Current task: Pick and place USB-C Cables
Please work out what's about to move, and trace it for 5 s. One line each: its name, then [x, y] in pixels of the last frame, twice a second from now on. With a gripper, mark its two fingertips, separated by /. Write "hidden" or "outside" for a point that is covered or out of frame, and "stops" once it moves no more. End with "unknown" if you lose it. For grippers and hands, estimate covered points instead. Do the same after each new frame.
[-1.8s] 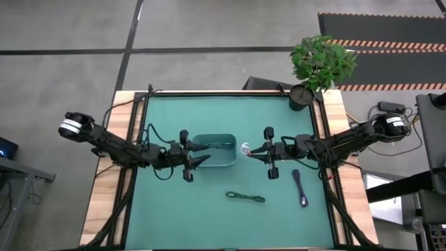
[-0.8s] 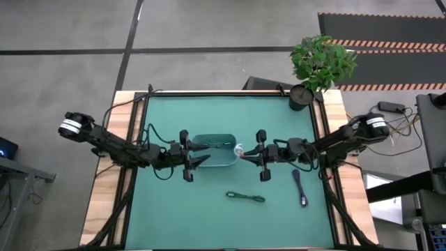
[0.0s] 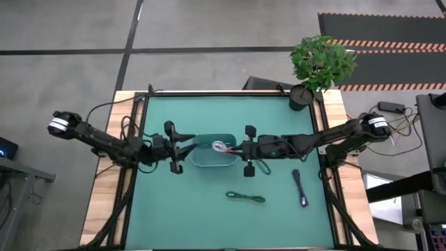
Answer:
white coiled cable with red tie: [226, 150] [222, 147] [218, 148] [215, 148] [213, 150] [212, 151] hidden hidden hidden hidden hidden
left gripper: [197, 144]/[196, 135] [190, 141]/[189, 132] [187, 140]/[186, 132] [185, 139]/[184, 131] stops
right gripper: [226, 149]/[226, 152] [224, 146]/[224, 149] [220, 147]/[220, 150] [217, 148]/[217, 150] [215, 149]/[215, 152] stops

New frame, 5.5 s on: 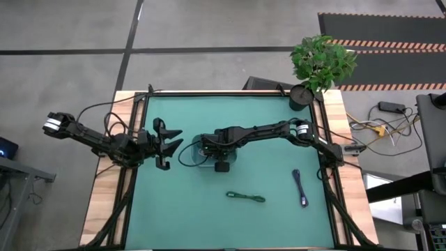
right gripper: [213, 152]/[213, 155] [213, 152]/[213, 155] [213, 151]/[213, 155] [213, 149]/[213, 156] [215, 151]/[215, 158] [224, 162]/[225, 169] [238, 179]/[239, 186] [247, 189]/[248, 197] [249, 192]/[250, 200] [247, 194]/[248, 200] [244, 195]/[245, 199]

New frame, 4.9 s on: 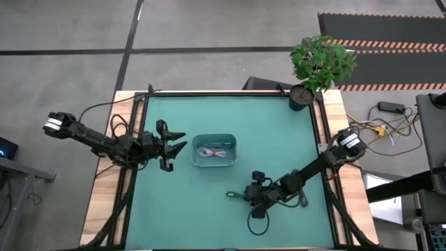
green coiled cable: [245, 197] [245, 197] [244, 197] [243, 198] [239, 200] [237, 199] [238, 189] [254, 177] [257, 180] [261, 183] [265, 182]
left gripper: [187, 142]/[186, 134] [187, 141]/[186, 134] [187, 141]/[186, 133] [187, 141]/[186, 133] [188, 141]/[186, 133] [191, 143]/[190, 135] [205, 151]/[205, 142] [221, 158]/[220, 149] [225, 163]/[225, 153] [227, 167]/[227, 157] [235, 170]/[235, 161]
right gripper: [245, 195]/[245, 199] [243, 196]/[244, 199] [242, 196]/[243, 199] [240, 196]/[241, 199] [237, 198]/[238, 201] [234, 197]/[235, 200] [236, 187]/[237, 190] [251, 175]/[252, 178] [254, 177]/[255, 180] [258, 180]/[259, 183] [262, 179]/[263, 182]

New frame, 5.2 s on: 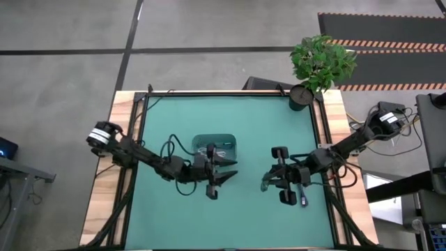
green coiled cable: [267, 182] [258, 176] [252, 171] [249, 167] [246, 165] [232, 161] [211, 157] [206, 154] [205, 150] [210, 147] [212, 147]
left gripper: [238, 172]/[238, 162] [247, 175]/[247, 165] [252, 175]/[251, 165] [252, 171]/[250, 165] [249, 167]/[248, 165] [234, 162]/[234, 160] [212, 157]/[212, 156] [208, 153]/[208, 155] [207, 149]/[207, 152] [211, 146]/[211, 149] [212, 146]/[212, 149]
right gripper: [263, 179]/[264, 182] [256, 174]/[256, 177] [251, 170]/[251, 172] [248, 166]/[248, 169] [249, 161]/[249, 167] [256, 151]/[255, 163] [264, 147]/[263, 160] [266, 146]/[266, 158] stops

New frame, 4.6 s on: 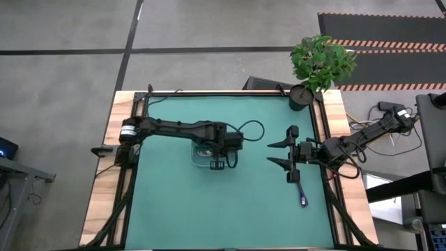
left gripper: [212, 146]/[212, 149] [212, 146]/[212, 149] [212, 146]/[212, 149] [212, 146]/[212, 149] [212, 146]/[212, 149] [212, 146]/[212, 150] [212, 145]/[212, 151] [212, 144]/[212, 151] [220, 169]/[222, 163] [225, 174]/[226, 166] [222, 171]/[222, 162]
right gripper: [267, 146]/[266, 158] [267, 146]/[266, 158] [267, 146]/[266, 158] [267, 146]/[266, 158] [267, 146]/[266, 158] [267, 146]/[266, 158] [267, 146]/[266, 158] [266, 147]/[266, 159] [261, 158]/[260, 168] [281, 172]/[283, 178] [294, 184]/[299, 184]

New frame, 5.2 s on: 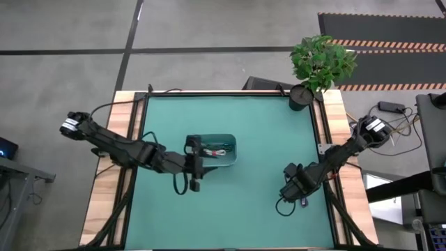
purple coiled cable: [300, 188] [300, 188] [299, 186] [289, 183] [263, 179] [250, 181] [248, 179] stops
left gripper: [218, 167]/[218, 158] [217, 166]/[217, 157] [217, 166]/[217, 157] [218, 167]/[218, 158] [220, 167]/[219, 158] [222, 169]/[220, 159] [227, 173]/[226, 163] [237, 178]/[237, 169] [246, 180]/[245, 173] [249, 180]/[249, 177] [248, 180]/[248, 177]
right gripper: [297, 188]/[304, 185] [298, 189]/[304, 186] [298, 186]/[300, 185] [287, 183]/[288, 182] [261, 177]/[260, 179] [249, 179]/[248, 181] [247, 178]/[247, 180] [246, 173]/[246, 175] [247, 174]/[247, 177] [247, 173]/[248, 178] [247, 168]/[249, 179]

